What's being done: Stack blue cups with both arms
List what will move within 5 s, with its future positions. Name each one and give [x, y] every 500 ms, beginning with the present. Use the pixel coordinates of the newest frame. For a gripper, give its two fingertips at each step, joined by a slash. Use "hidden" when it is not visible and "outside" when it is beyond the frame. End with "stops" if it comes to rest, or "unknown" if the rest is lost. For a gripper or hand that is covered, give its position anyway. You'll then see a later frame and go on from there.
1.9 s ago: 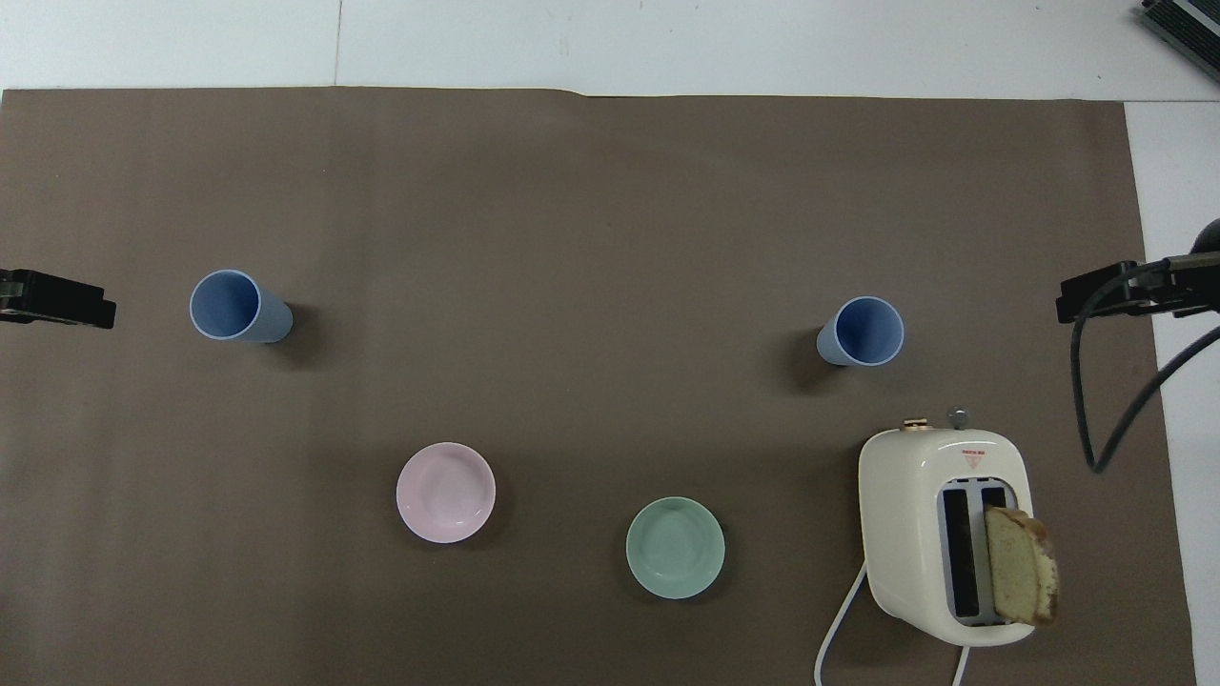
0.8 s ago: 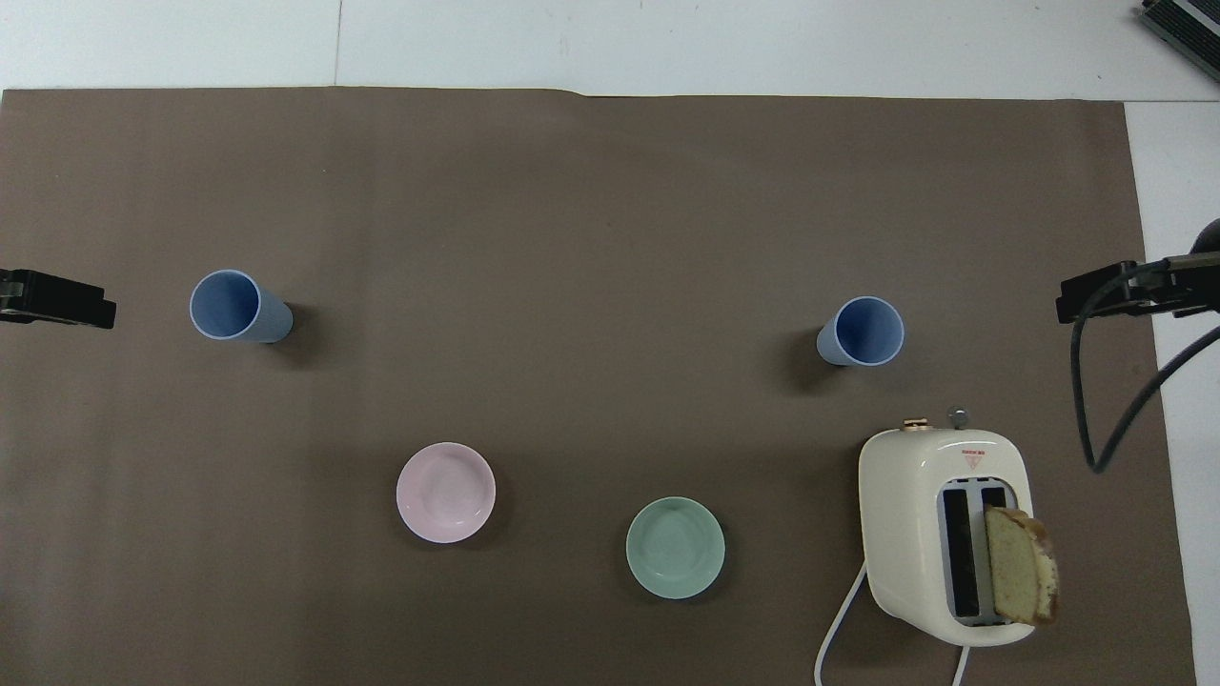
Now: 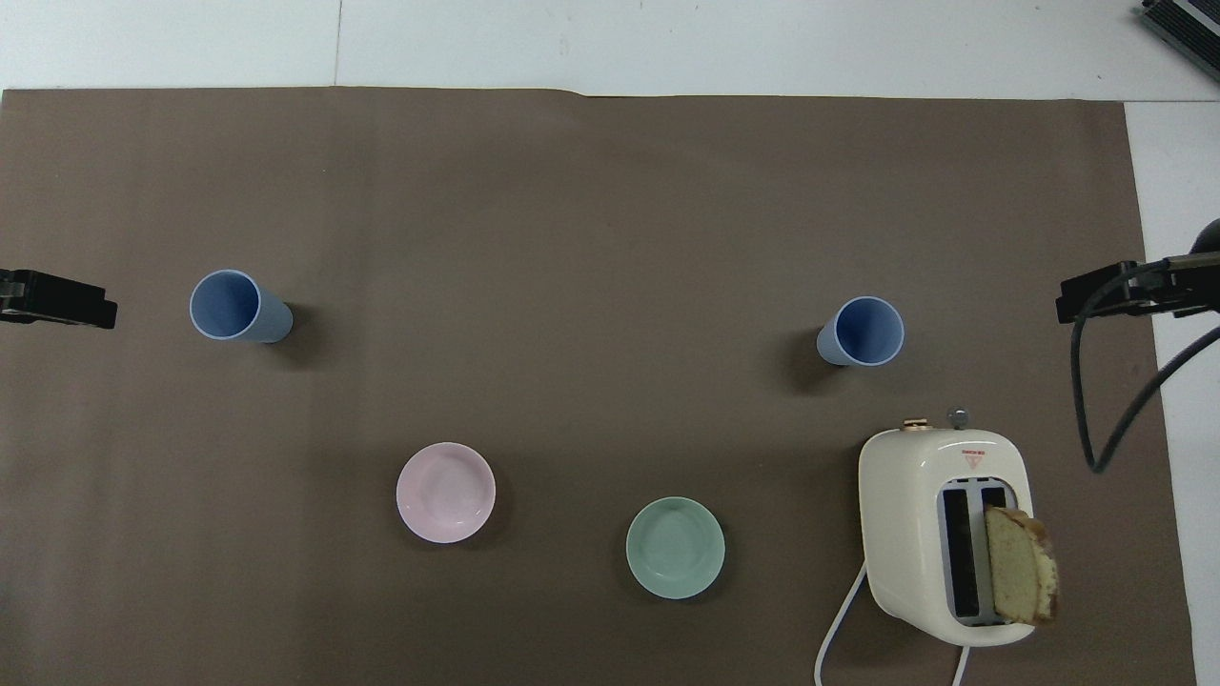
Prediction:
blue cup: [240, 307] [240, 307] [240, 307] [240, 307] [240, 307] [240, 307] [240, 307] [240, 307] [266, 303] [370, 301] [472, 320]
robot's left gripper: [99, 313]/outside [99, 312]/outside [117, 309]/[10, 302] [148, 309]/[52, 302] [174, 308]/[86, 302] [213, 295]/[135, 290] [226, 304]/[153, 300] [207, 305]/[195, 304] [214, 294]/[210, 294] [335, 294]/[331, 294] [446, 319]/[442, 319]

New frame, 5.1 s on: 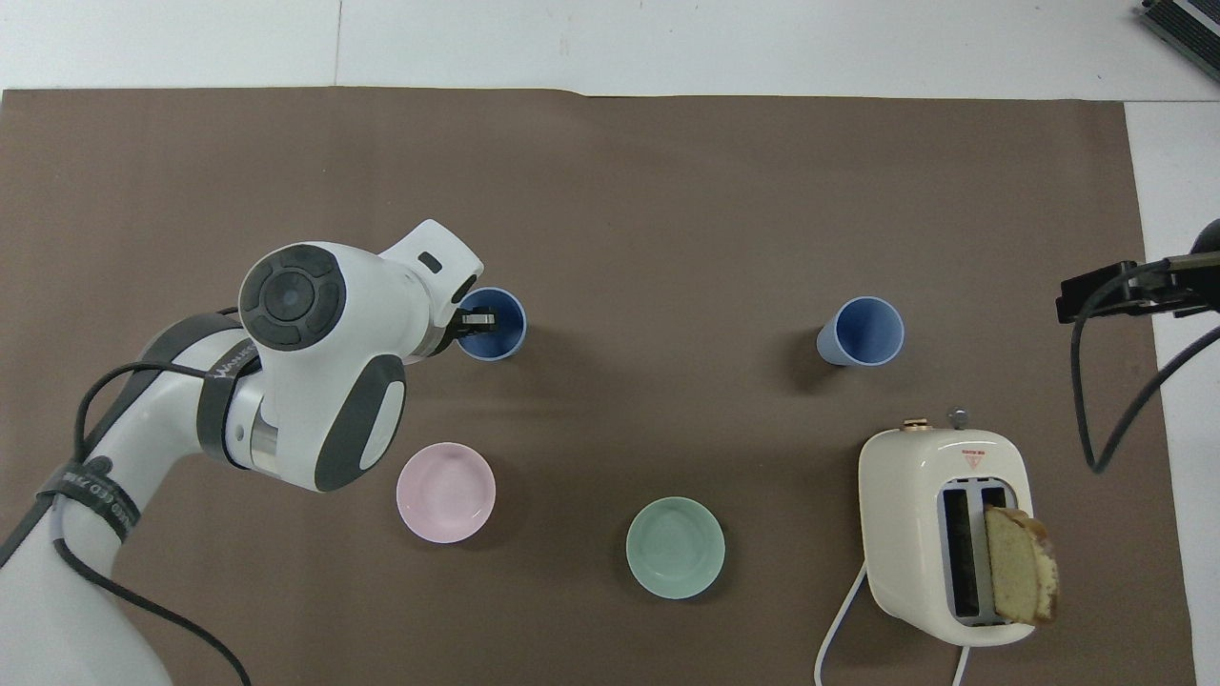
blue cup: [490, 324] [534, 337] stops
blue cup: [862, 332] [862, 332] [862, 332] [862, 332] [862, 332] [862, 332] [862, 332] [857, 326] [844, 308] [759, 280] [625, 273]
robot's left gripper: [460, 323]/[456, 324] [503, 336]/[499, 336] [523, 332]/[480, 335] [430, 314]/[349, 320] [238, 308]/[142, 302] [75, 320]/outside [81, 325]/outside stops
robot's right gripper: [1176, 306]/[1068, 312] [1176, 306]/[1068, 312] [1176, 306]/[1068, 312] [1169, 302]/[1062, 309] [1062, 315]/[974, 320] [955, 313]/[882, 318] [926, 323]/[858, 326] [890, 327]/[875, 328] [897, 311]/[894, 312] [796, 278]/[792, 278] [648, 285]/[644, 285]

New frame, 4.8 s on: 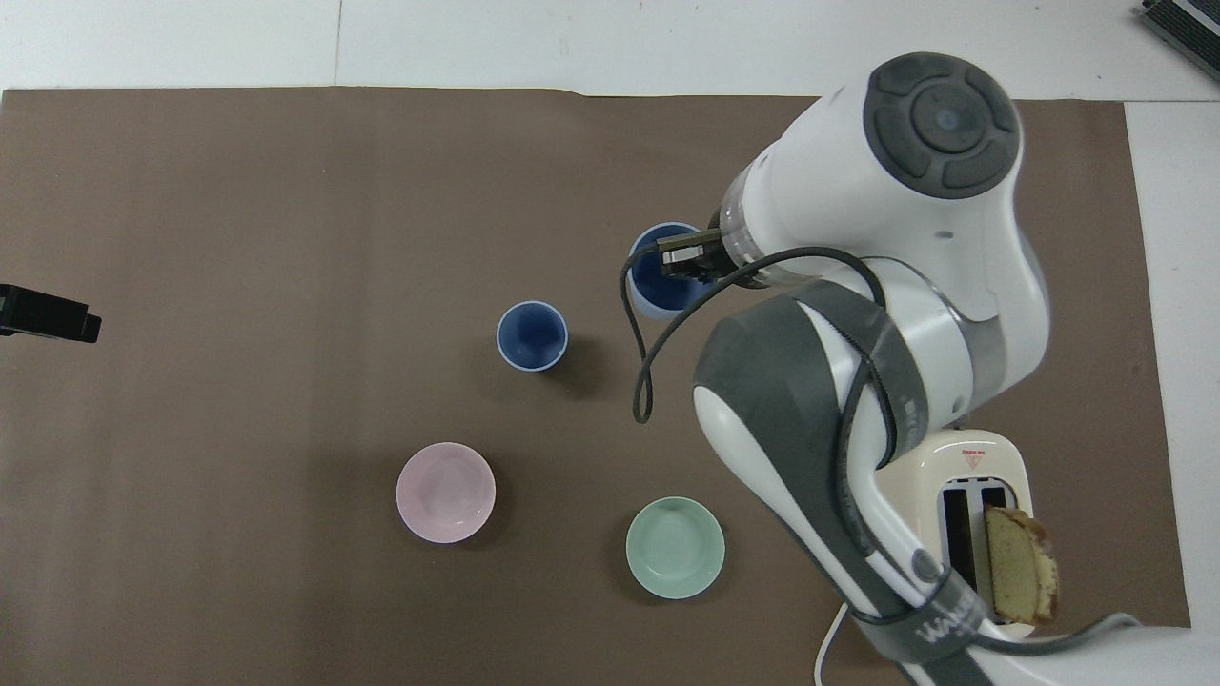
blue cup: [671, 271] [550, 277] [520, 301] [515, 312] [521, 309] [525, 312] [530, 324] stops
robot's right gripper: [713, 272]/[709, 273] [581, 285]/[577, 285] [559, 300]/[555, 300] [554, 314]/[550, 315] [561, 310]/[557, 311] [565, 311]/[561, 311] [567, 325]/[563, 326] [594, 324]/[531, 328] [700, 274]/[614, 277] [867, 241]/[774, 248] [1018, 240]/[914, 243]

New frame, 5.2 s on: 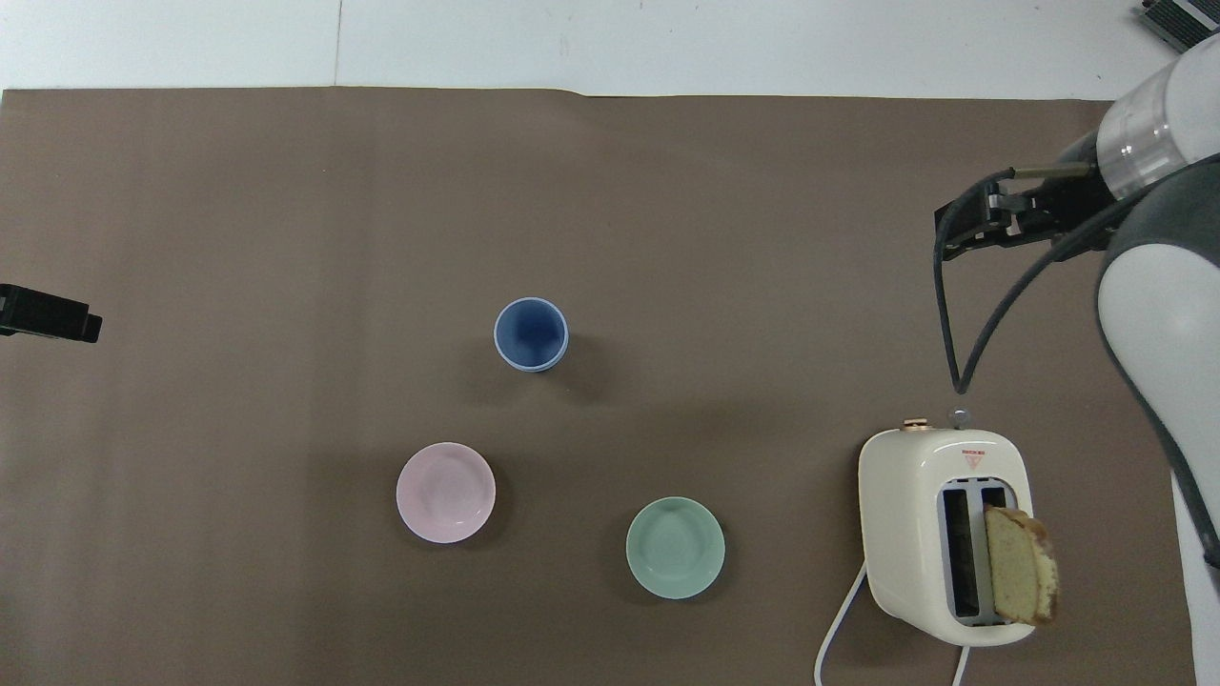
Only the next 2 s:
robot's right gripper: [1053, 250]/[947, 250] [1059, 271]/[957, 264] [1068, 272]/[967, 263] [1067, 275]/[965, 267] [1078, 289]/[973, 282]

